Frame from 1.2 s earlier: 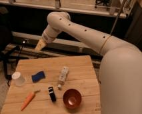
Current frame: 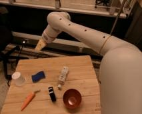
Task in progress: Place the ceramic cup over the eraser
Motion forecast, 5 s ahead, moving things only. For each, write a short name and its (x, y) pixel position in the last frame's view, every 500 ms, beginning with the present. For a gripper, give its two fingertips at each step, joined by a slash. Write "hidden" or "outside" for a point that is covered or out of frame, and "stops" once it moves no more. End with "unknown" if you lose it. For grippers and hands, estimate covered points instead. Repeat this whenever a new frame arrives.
white cup: (19, 79) (19, 79) (19, 79) (19, 79) (19, 79) (19, 79) (19, 79) (19, 79) (19, 79) (19, 78) (22, 74)
robot's right gripper: (37, 51)/(47, 42) (37, 51)/(47, 42) (35, 52)/(45, 42) (23, 61)/(29, 48) (21, 70)/(24, 55) (15, 79)/(16, 64) (15, 80)/(15, 66) (16, 81)/(16, 68) (14, 85)/(14, 72) (15, 82)/(15, 77) (18, 70)/(18, 70)

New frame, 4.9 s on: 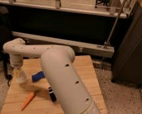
white cup: (20, 76) (30, 65) (40, 70) (45, 74) (49, 79) (51, 84) (49, 88) (49, 90) (50, 92) stops
robot's right gripper: (17, 74)/(17, 73) (28, 62)/(28, 61) (38, 66)/(38, 65) (41, 70)/(42, 69) (46, 73)/(46, 72) (49, 79)/(49, 78) (47, 82)/(47, 81) (47, 84)/(47, 83) (47, 88)/(48, 85) (46, 94)/(49, 80) (45, 95)/(50, 77)

